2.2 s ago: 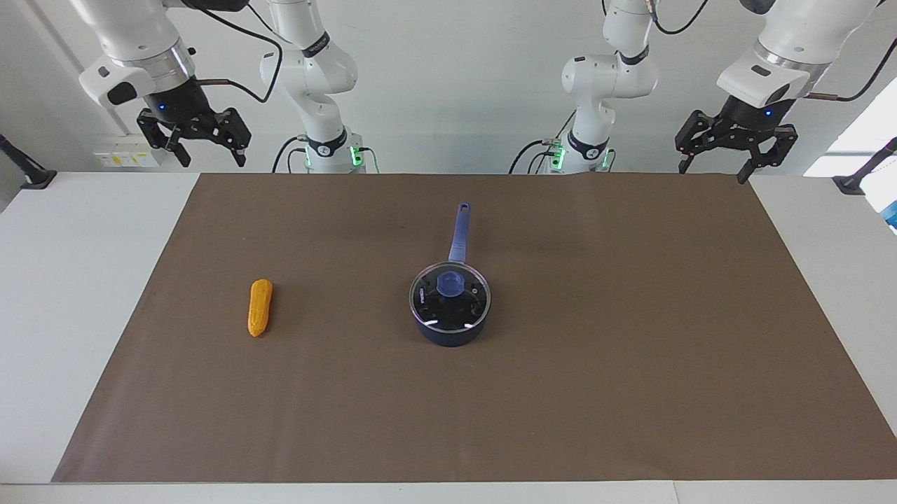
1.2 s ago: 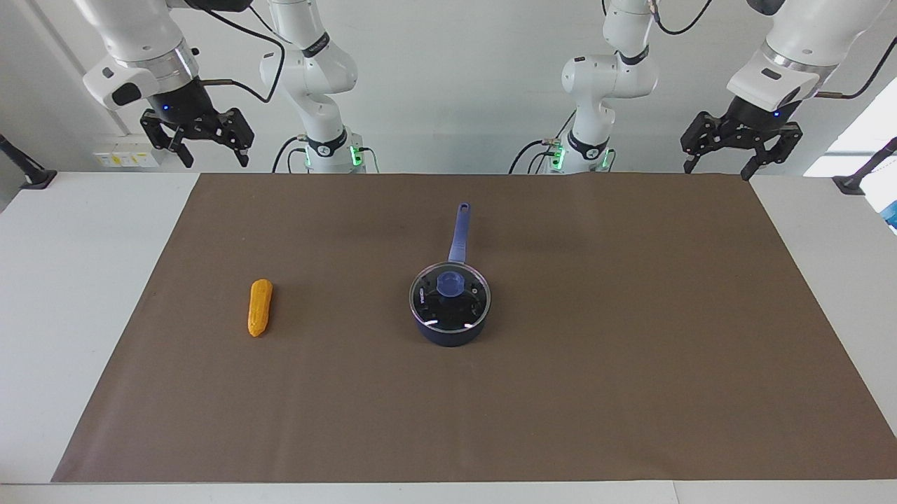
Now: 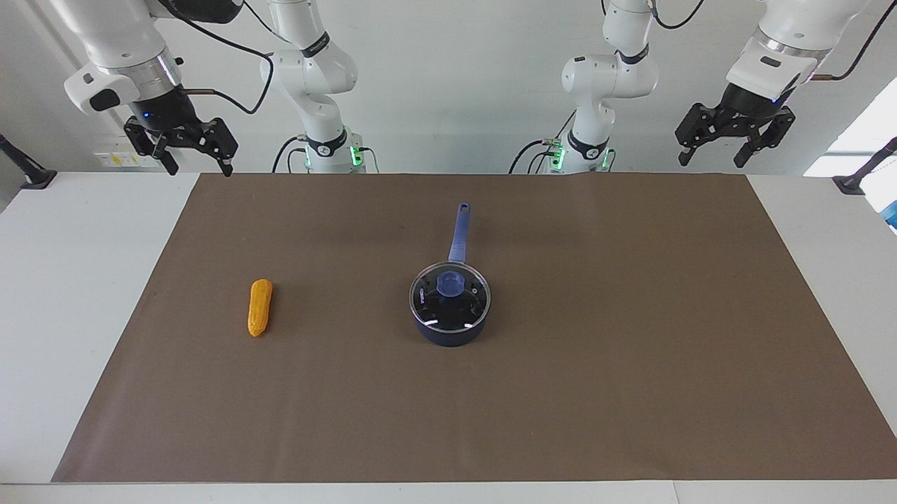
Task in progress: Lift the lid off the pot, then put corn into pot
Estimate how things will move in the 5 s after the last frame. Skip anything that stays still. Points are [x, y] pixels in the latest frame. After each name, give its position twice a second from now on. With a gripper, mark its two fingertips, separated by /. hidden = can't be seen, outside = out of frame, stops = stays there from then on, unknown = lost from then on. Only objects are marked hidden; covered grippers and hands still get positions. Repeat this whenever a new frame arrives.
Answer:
yellow corn cob: [259, 307] [259, 307] [259, 307] [259, 307] [259, 307] [259, 307] [248, 311] [226, 287] [211, 245] [225, 222] [235, 222]
robot's left gripper: [686, 162]/[738, 163] [676, 164]/[729, 166] [640, 178]/[695, 185] [568, 205]/[620, 216] [499, 234]/[547, 241] [444, 264]/[489, 266] [438, 287]/[481, 288] [432, 290]/[475, 293] [428, 287]/[468, 289] [436, 290]/[463, 291] [438, 287]/[464, 288]
robot's right gripper: [176, 171]/[226, 173] [190, 207]/[238, 208] [212, 286]/[255, 286] [226, 317]/[267, 315] [233, 312]/[272, 310] [236, 309]/[273, 307] [241, 313]/[257, 312] [221, 280]/[239, 280] [205, 238]/[224, 238] [220, 213]/[239, 213] [227, 214]/[246, 214]

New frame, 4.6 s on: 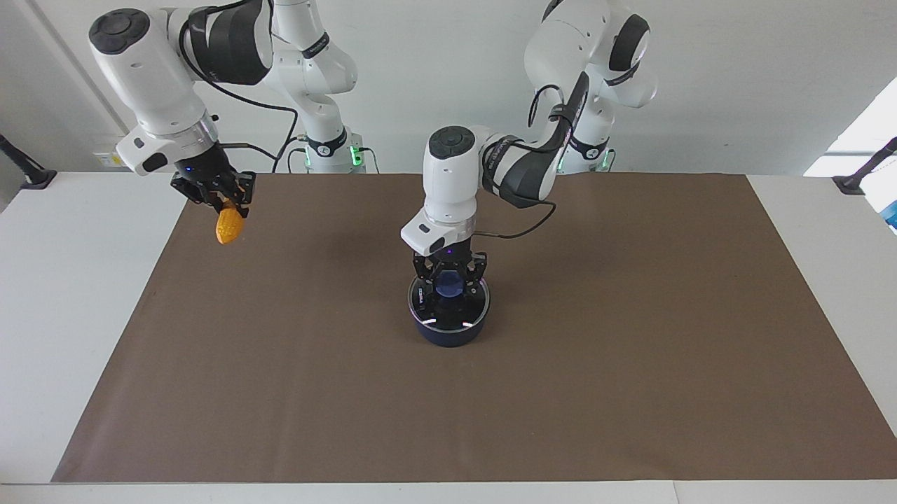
yellow corn cob: [228, 221] [236, 222] [246, 224] [290, 253] [386, 280] [436, 295] [445, 303] stops
glass lid with blue knob: [448, 295] [458, 284] [470, 274] [548, 290] [625, 308] [677, 319] [688, 327] [682, 329] stops
robot's left gripper: [436, 290]/[462, 291] [438, 285]/[464, 286] [455, 262]/[483, 262] [540, 282]/[568, 280] [621, 300]/[649, 301] [682, 315]/[709, 317] [684, 321]/[711, 323] [679, 324]/[705, 328] [673, 322]/[699, 326] [671, 321]/[713, 327] [688, 292]/[737, 301]
robot's right gripper: [224, 214]/[243, 214] [228, 214]/[246, 214] [239, 215]/[258, 215] [283, 250]/[302, 249] [391, 275]/[408, 277] [431, 293]/[447, 297] [442, 298]/[457, 301] [445, 298]/[460, 300] [444, 298]/[459, 300] [435, 296]/[465, 300] [386, 276]/[423, 278]

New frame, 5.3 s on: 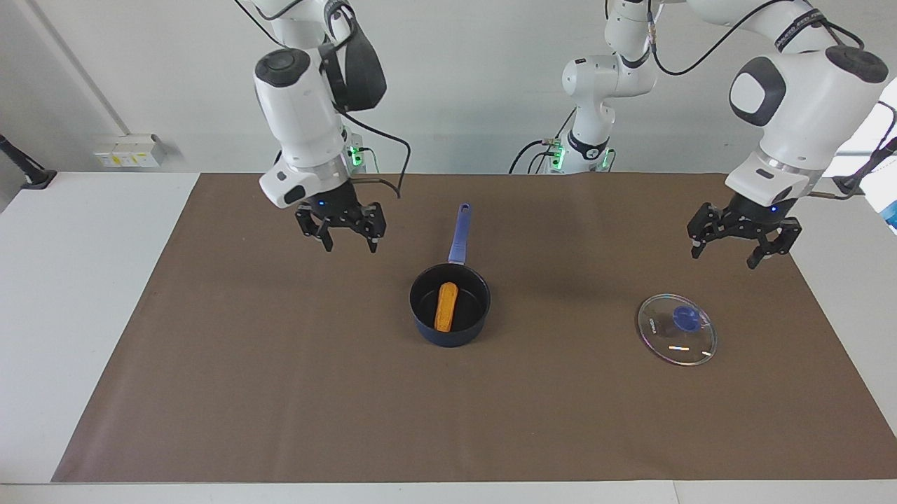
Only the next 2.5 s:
robot's left gripper: [698, 257]/[750, 266] [703, 204]/[760, 214] [705, 175]/[762, 184] [703, 160]/[760, 169] [704, 159]/[759, 165] [703, 157]/[757, 163]
robot's right gripper: [333, 250]/[374, 251] [252, 195]/[301, 195] [204, 168]/[256, 168] [200, 162]/[253, 162] [203, 152]/[254, 152] [203, 152]/[254, 151]

